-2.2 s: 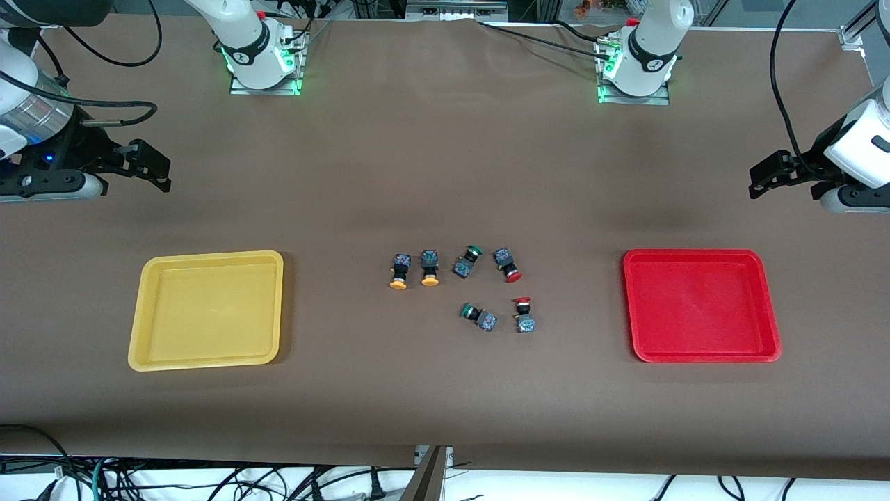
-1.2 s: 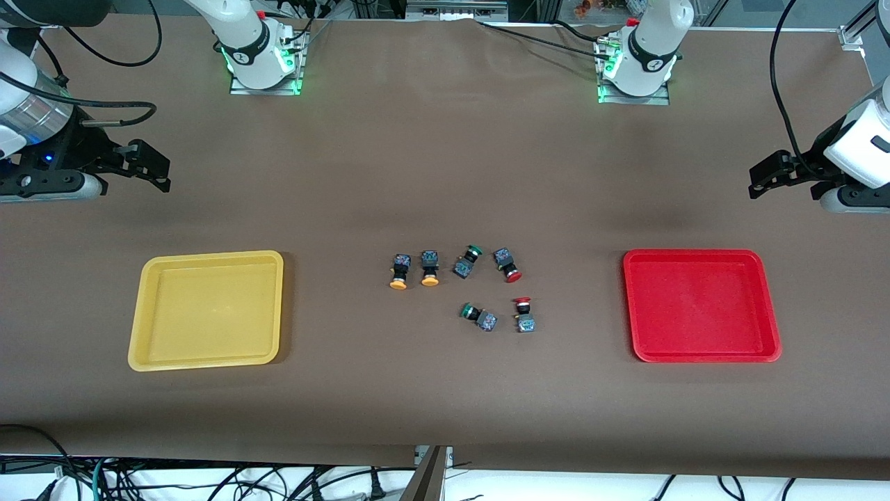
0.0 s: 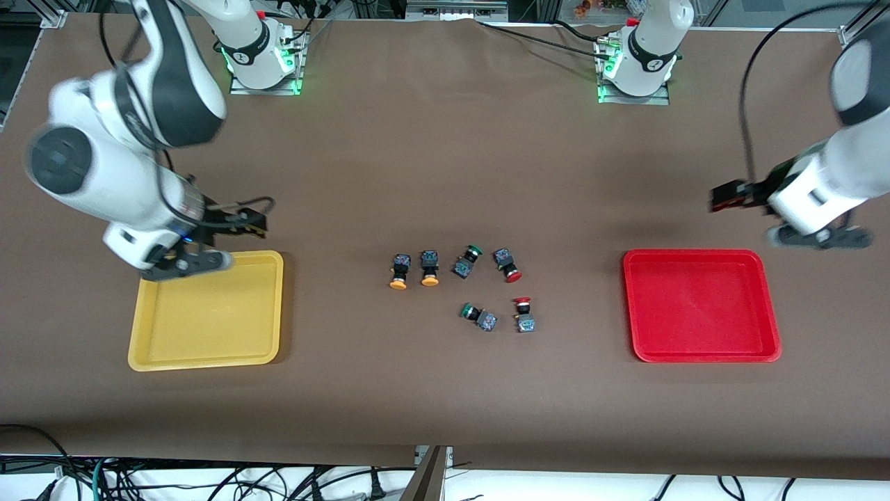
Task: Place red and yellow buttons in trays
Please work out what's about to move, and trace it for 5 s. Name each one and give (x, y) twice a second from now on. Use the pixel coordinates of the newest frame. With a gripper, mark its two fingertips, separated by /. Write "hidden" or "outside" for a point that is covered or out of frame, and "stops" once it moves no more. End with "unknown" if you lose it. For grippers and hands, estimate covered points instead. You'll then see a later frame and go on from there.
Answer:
yellow push button: (400, 271) (400, 271) (400, 271) hidden hidden hidden hidden hidden hidden (241, 294) hidden
robot's left gripper: (713, 207)/(763, 209) (606, 286)/(644, 287) (542, 311)/(580, 309) (509, 320)/(545, 315) (506, 321)/(541, 317) (519, 323)/(535, 322) (567, 328)/(584, 327) (630, 309)/(648, 311) (664, 301)/(681, 306) (651, 299)/(676, 306) (631, 284)/(672, 293)
robot's right gripper: (213, 242)/(259, 235) (270, 265)/(311, 255) (358, 266)/(396, 264) (390, 262)/(425, 264) (386, 266)/(422, 268) (382, 267)/(416, 268) (385, 265)/(411, 266) (386, 268)/(401, 269) (310, 280)/(326, 278) (227, 292)/(243, 287) (256, 290)/(289, 283)

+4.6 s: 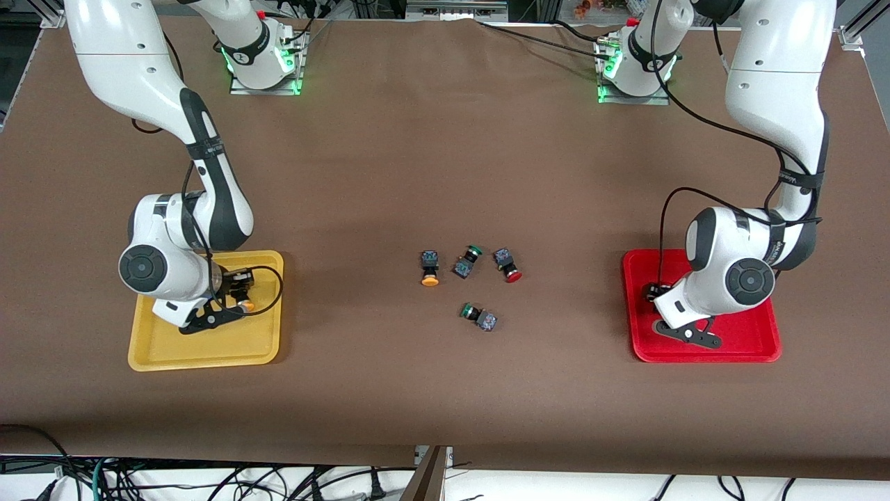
yellow push button: (430, 269) (430, 269) (430, 269) (430, 269) (427, 268) (386, 270) (292, 282) (259, 288) stops
robot's left gripper: (649, 298)/(680, 307) (608, 281)/(649, 286) (528, 277)/(565, 267) (511, 280)/(543, 263) (495, 274)/(526, 257) (493, 270)/(521, 255) (496, 266)/(509, 259) (542, 277)/(557, 271) (623, 284)/(640, 283) (688, 288)/(705, 293) (697, 300)/(713, 307)
robot's right gripper: (227, 291)/(245, 286) (278, 286)/(313, 281) (375, 267)/(408, 268) (410, 261)/(441, 265) (422, 264)/(440, 266) (375, 273)/(391, 273) (267, 287)/(283, 282) (240, 285)/(269, 277) (228, 276)/(270, 268) (165, 210)/(215, 200) (143, 185)/(195, 178)

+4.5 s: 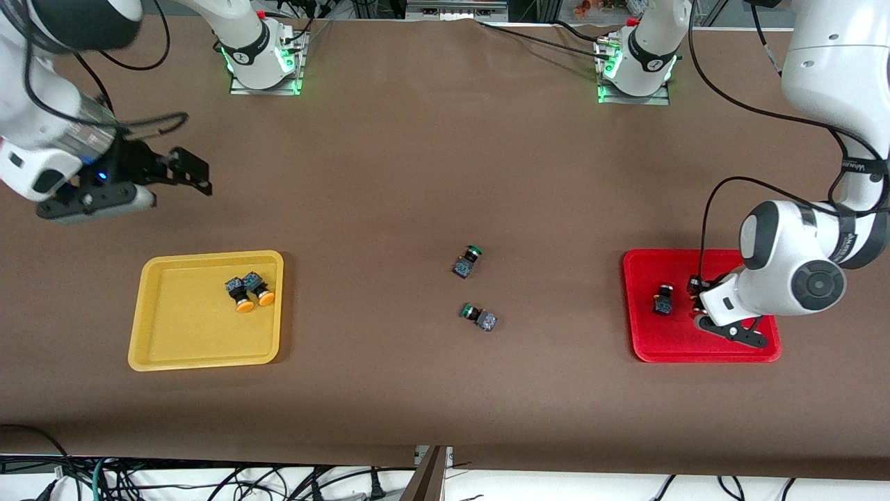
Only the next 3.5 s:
robot's left gripper: (692, 290)/(709, 296) (697, 300)/(713, 307) (693, 300)/(730, 318) (712, 278)/(760, 299) (716, 237)/(775, 249) (749, 186)/(809, 185) (729, 189)/(787, 189) (742, 187)/(800, 185)
robot's right gripper: (159, 204)/(210, 194) (142, 185)/(195, 178) (136, 184)/(189, 178) (124, 185)/(180, 179) (106, 186)/(164, 181) (105, 186)/(164, 182) (106, 187)/(164, 182) (103, 193)/(163, 189)

